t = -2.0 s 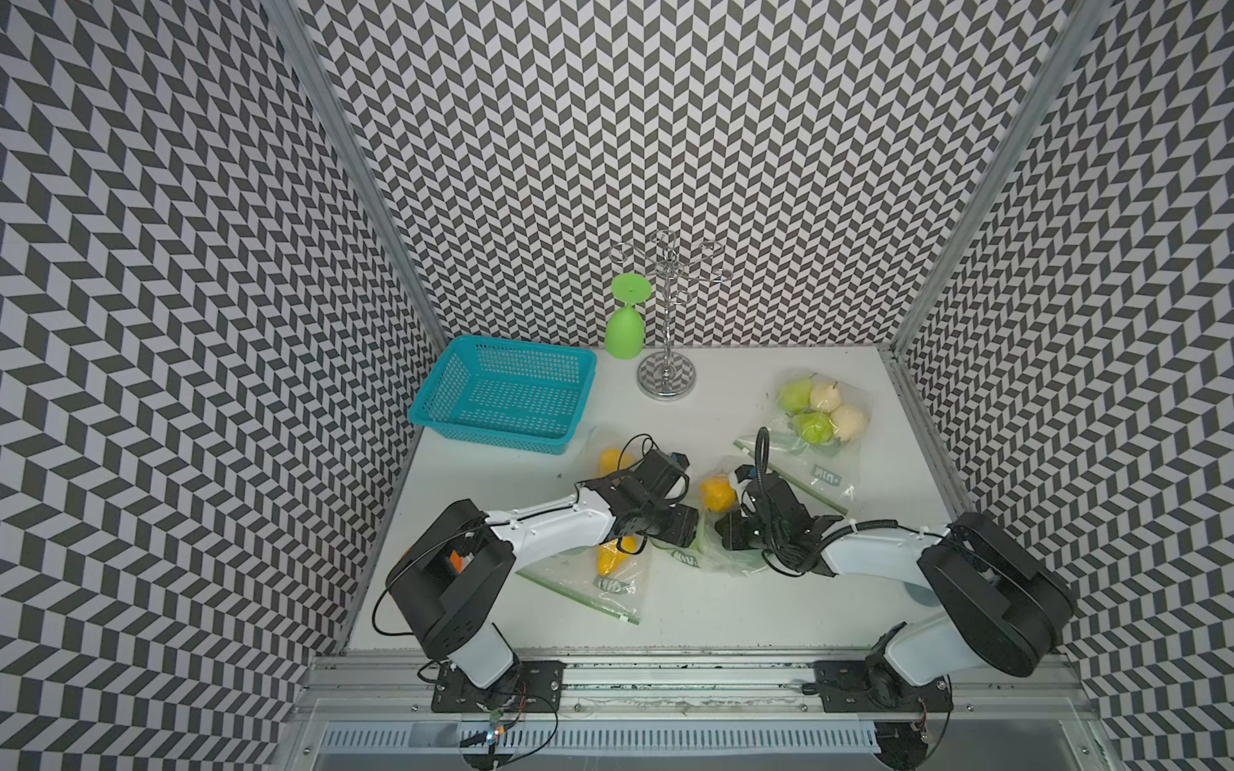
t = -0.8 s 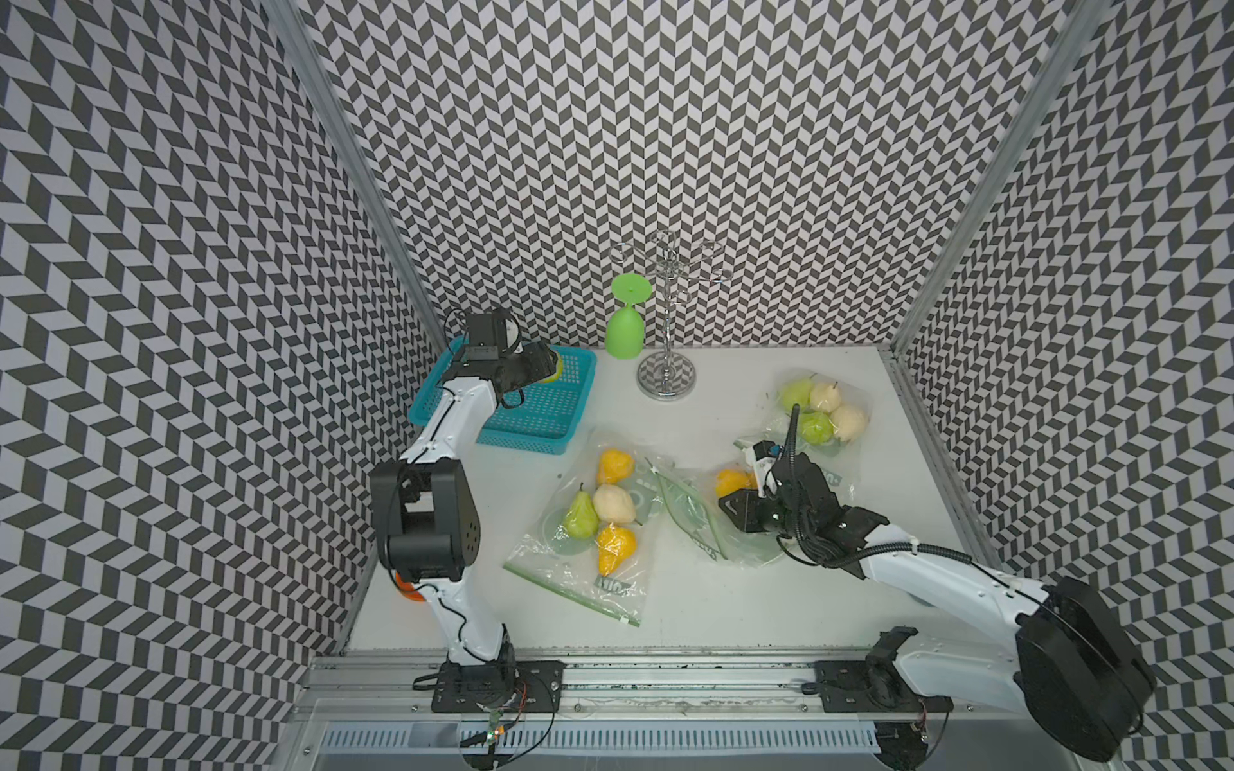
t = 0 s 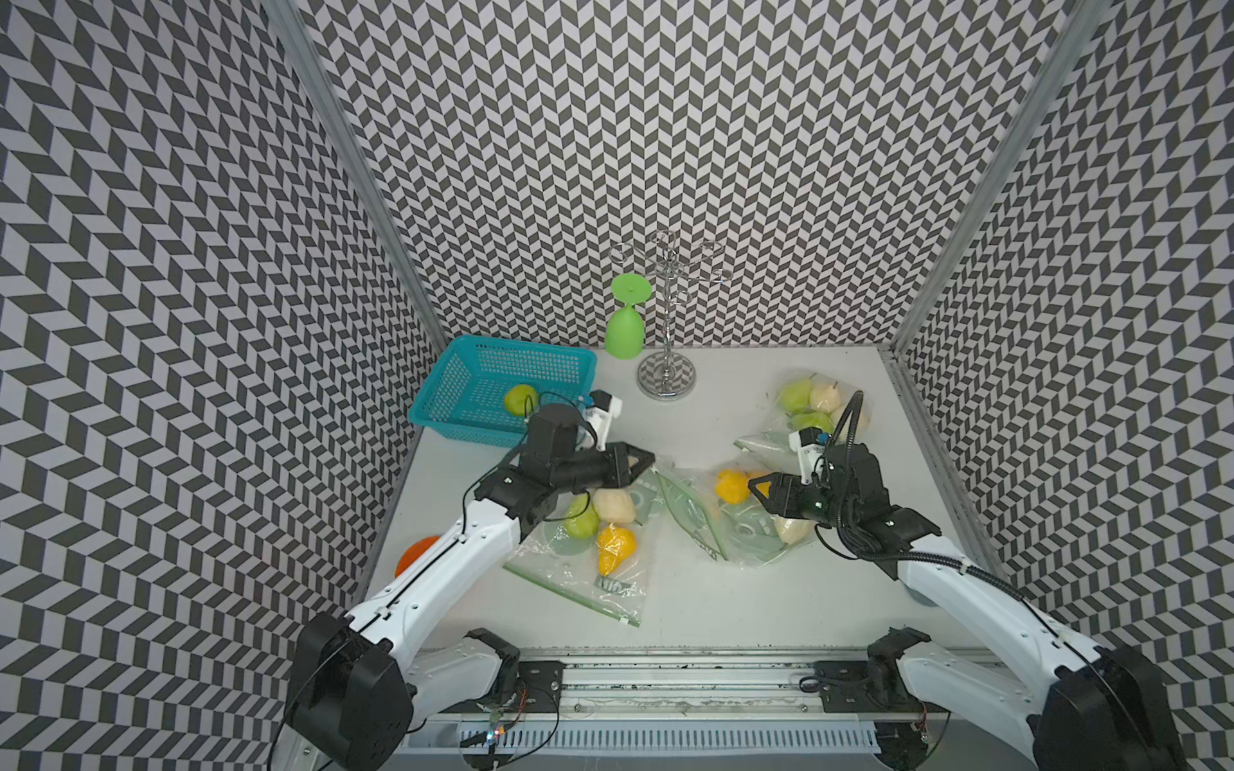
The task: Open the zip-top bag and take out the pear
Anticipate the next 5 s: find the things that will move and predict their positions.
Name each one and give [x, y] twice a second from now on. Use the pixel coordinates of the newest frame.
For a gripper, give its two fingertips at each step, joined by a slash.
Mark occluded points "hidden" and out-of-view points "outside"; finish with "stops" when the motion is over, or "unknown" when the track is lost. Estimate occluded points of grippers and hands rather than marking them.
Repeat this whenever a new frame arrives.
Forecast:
cream pear: [792, 524] [792, 524] [792, 524] [791, 524] [791, 520] [779, 533] [775, 513] [773, 513] [771, 509] [771, 534] [779, 534]
robot's left gripper: [644, 456]/[652, 455] [683, 512]/[688, 511] [693, 511]/[699, 511] [669, 530]/[678, 530] [673, 525]/[681, 525] [675, 526]/[682, 526] [680, 526]/[686, 526] [685, 526]/[691, 526] [685, 529]/[691, 529] [684, 531]/[689, 531] [682, 533]/[699, 533]
robot's right gripper: [749, 484]/[769, 487] [745, 490]/[762, 492] [745, 499]/[761, 500] [754, 488]/[779, 492] [780, 481]/[809, 488] [774, 499]/[776, 499] [785, 467]/[786, 467] [781, 466]/[782, 467] [788, 463]/[789, 463] [802, 470]/[821, 481] [761, 468]/[777, 471]

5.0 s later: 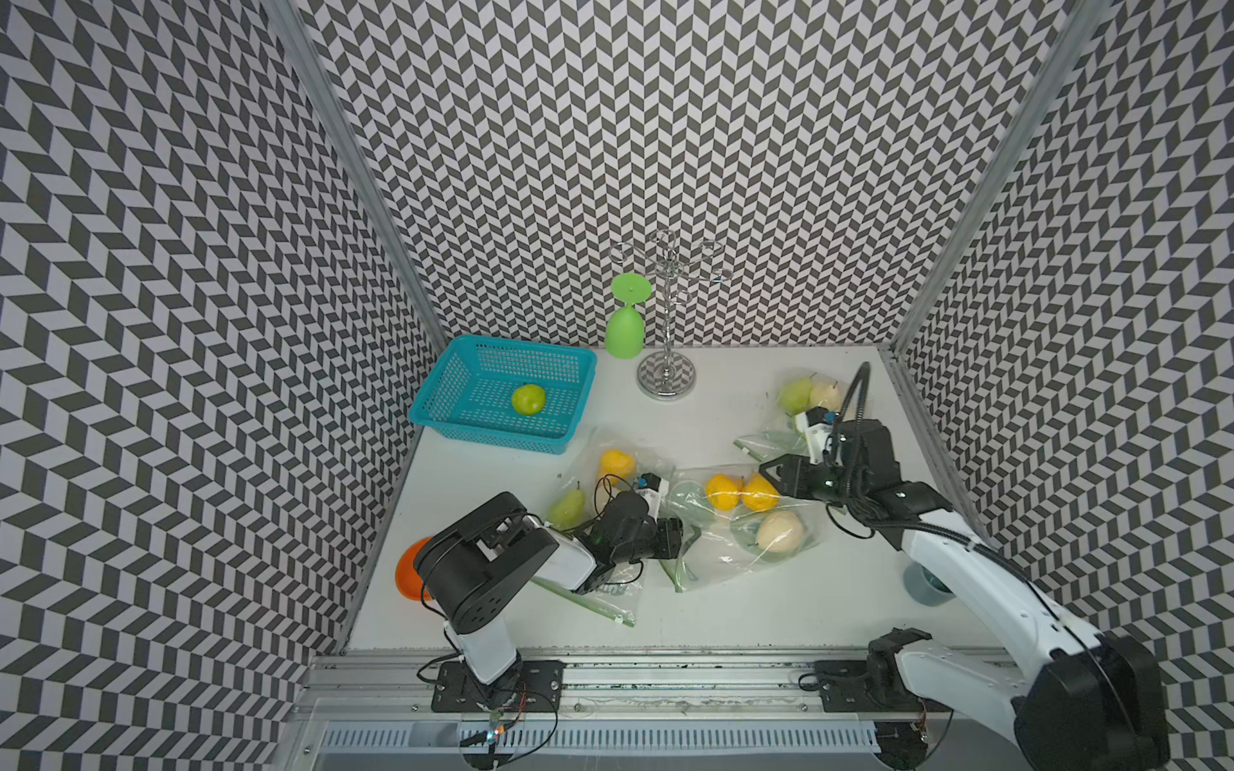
clear zip-top bag with green print: [737, 524] [737, 524] [735, 529] [735, 532] [737, 534] [739, 535] [742, 535] [744, 536] [737, 533] [709, 497] [679, 473]
yellow pear: [723, 493] [721, 497] [718, 507] [718, 510] [719, 511] hidden hidden hidden hidden [647, 448] [635, 453]
yellow pear: [760, 493] [760, 495] [758, 500] hidden hidden hidden hidden hidden hidden [734, 483] [690, 448]
cream pear: [779, 534] [779, 536] [779, 542] [779, 544] [779, 545] [779, 547] [779, 548] [779, 549] [781, 551] [747, 529] [694, 478]
robot's left gripper: [682, 533]/[699, 533] [683, 531]/[706, 531] [673, 532]/[702, 533] [677, 529]/[699, 529] [681, 537]/[692, 537] [681, 534]/[712, 534] [684, 537]/[721, 538] [705, 534]/[735, 539] [680, 525]/[703, 529] [616, 416]/[640, 414] [628, 461]/[648, 458]
robot's right gripper: [761, 468]/[777, 471] [722, 474]/[729, 475] [717, 485]/[722, 486] [720, 469]/[730, 470] [727, 494]/[729, 494] [718, 505]/[719, 505] [711, 506]/[712, 506] [708, 509]/[710, 509] [725, 514]/[727, 514] [728, 478]/[733, 479] [722, 475]/[730, 476]

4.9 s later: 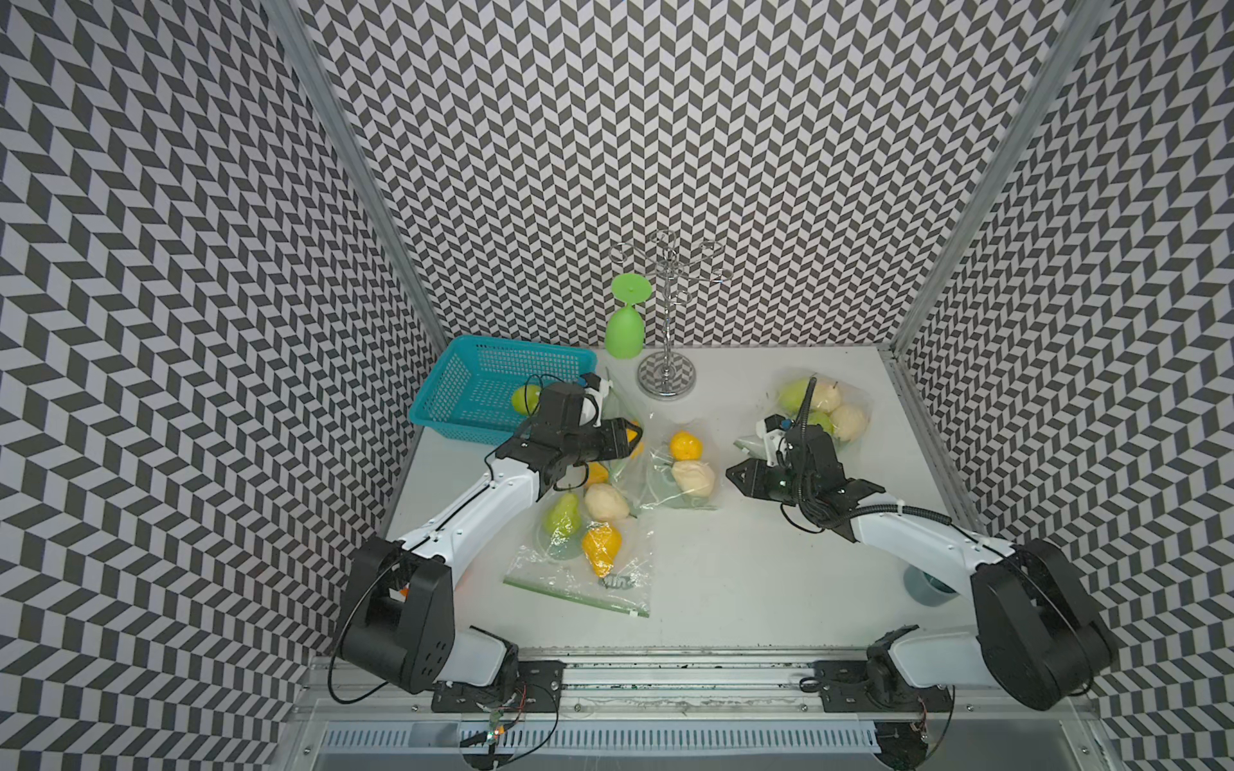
clear zip-top bag with green print: [675, 466] [696, 501] [697, 497] [696, 496] [687, 505] [690, 505] [690, 505] [693, 507] [694, 509] [700, 499] [711, 501]
yellow pear: [627, 436] [669, 520] [647, 493] [615, 456] [562, 397] [563, 392] [556, 402] stops
yellow pear: [686, 447] [702, 451] [714, 453] [724, 455] [727, 455] [727, 455] [725, 455] [731, 463] [737, 474] [744, 455] [746, 456]
cream pear: [694, 478] hidden hidden hidden [750, 480] [750, 480] [747, 481] [750, 500] [748, 518] [738, 505] [693, 511]
robot's left gripper: [620, 435]/[642, 432] [665, 519]/[685, 519] [634, 541]/[657, 543] [596, 436]/[619, 433] [534, 385]/[563, 376] [539, 368]/[575, 358] [616, 518]/[626, 515] [629, 532]/[635, 531] [631, 527]/[642, 526] [647, 521]/[655, 520] [658, 528]/[664, 527]
robot's right gripper: [726, 473]/[734, 475] [686, 462]/[691, 463] [708, 492]/[710, 492] [717, 510]/[719, 510] [711, 530]/[714, 531] [759, 439]/[782, 447] [745, 461]/[767, 464] [749, 475]/[756, 476] [752, 490]/[753, 490] [755, 470]/[757, 470] [762, 471]/[763, 470]

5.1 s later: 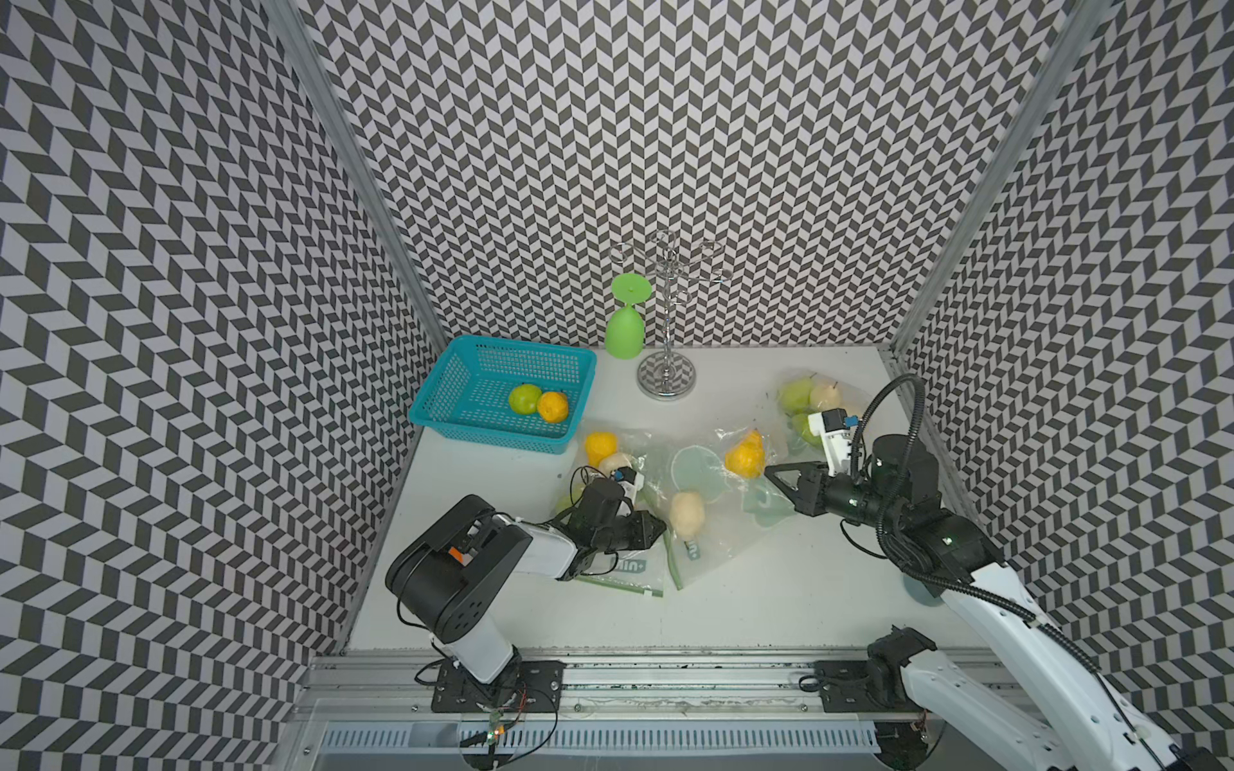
clear zip-top bag with green print: [713, 501] [731, 520] stops
yellow pear: [746, 457] [752, 501] [762, 507] hidden hidden hidden hidden hidden hidden hidden [760, 478]
cream pear: [684, 513] [700, 522] [698, 520] [694, 529] [690, 536] [690, 536] [694, 536] [708, 554] [707, 558] [700, 559] [648, 499]
robot's left gripper: [658, 528]/[664, 527] [647, 539]/[658, 538] [636, 535]/[643, 535] [636, 534]/[643, 533] [645, 520]/[651, 519] [654, 528]/[659, 528] [666, 539]/[676, 539] [672, 549]/[701, 552] [686, 548]/[718, 553] [691, 549]/[714, 554] [635, 492]/[659, 494]
robot's right gripper: [766, 470]/[768, 470] [786, 474]/[809, 480] [734, 469]/[740, 468] [709, 506]/[710, 506] [705, 515]/[707, 515] [704, 513]/[705, 513] [704, 514]/[705, 514] [701, 513]/[702, 513] [692, 519]/[694, 519] [695, 524]/[696, 524] [707, 529]/[709, 529]

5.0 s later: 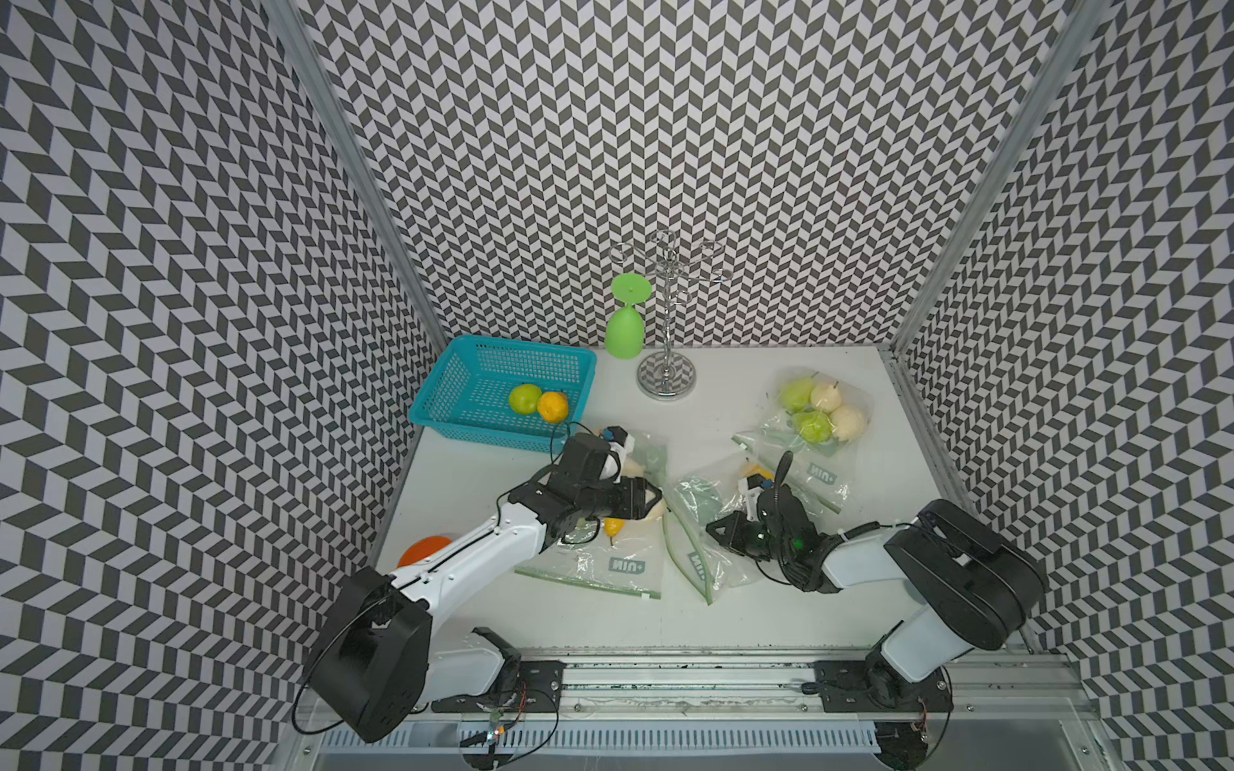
yellow pear: [553, 407] [553, 407] hidden [526, 413] stops
yellow pear: [760, 478] [758, 482] [758, 485] [757, 487] [750, 501] [741, 522] [742, 525] [726, 535] [715, 541] [714, 538] [704, 539]
cream pear: [648, 499] [569, 380] [562, 382] stops
robot's left gripper: [635, 492]/[659, 494] [549, 375]/[576, 368] [548, 366]/[581, 357] [647, 540]/[655, 540] [675, 567]/[679, 567] [684, 538]/[709, 539] [680, 547]/[704, 548] stops
robot's right gripper: [707, 529]/[709, 529] [722, 483]/[735, 490] [779, 461]/[798, 471] [766, 451]/[778, 455] [755, 471]/[762, 473] [734, 504]/[740, 505] [757, 483]/[764, 486] [730, 527]/[733, 528] [735, 513]/[739, 514] [728, 515]/[731, 515] [707, 530]/[708, 531]

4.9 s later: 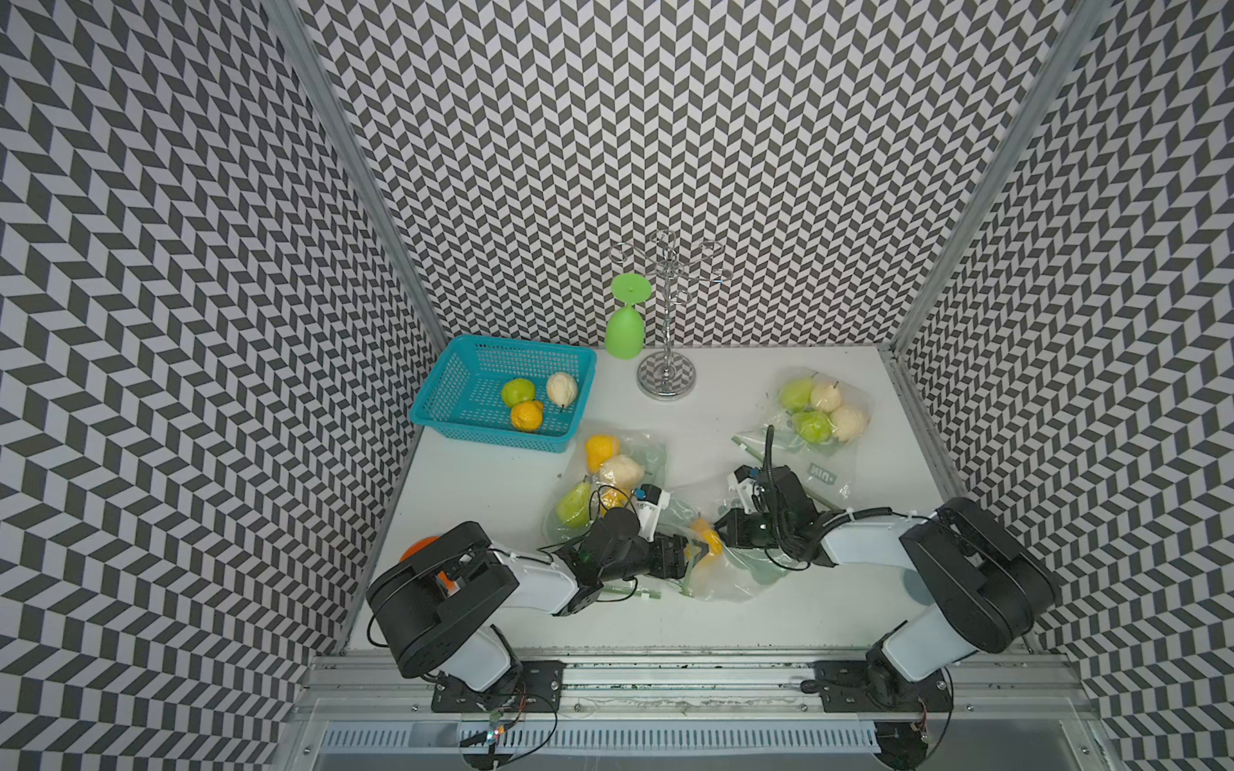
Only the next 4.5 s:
yellow pear: [708, 538] [690, 544] [688, 549] [698, 547] [711, 563] [719, 574] stops
robot's left gripper: [682, 545]/[708, 550] [662, 552]/[690, 555] [651, 564]/[661, 564] [651, 570]/[660, 570] [669, 568]/[694, 570] [680, 574]/[711, 579] [700, 574]/[733, 581] [713, 572]/[737, 578] [691, 570]/[715, 579] [701, 557]/[726, 566]
robot's right gripper: [709, 532]/[711, 532] [706, 534]/[707, 534] [711, 530]/[712, 530] [702, 517]/[703, 517] [701, 533]/[702, 533] [692, 539]/[693, 539] [688, 538]/[689, 538] [692, 536]/[693, 536] [726, 517]/[727, 518] [740, 518]/[742, 518]

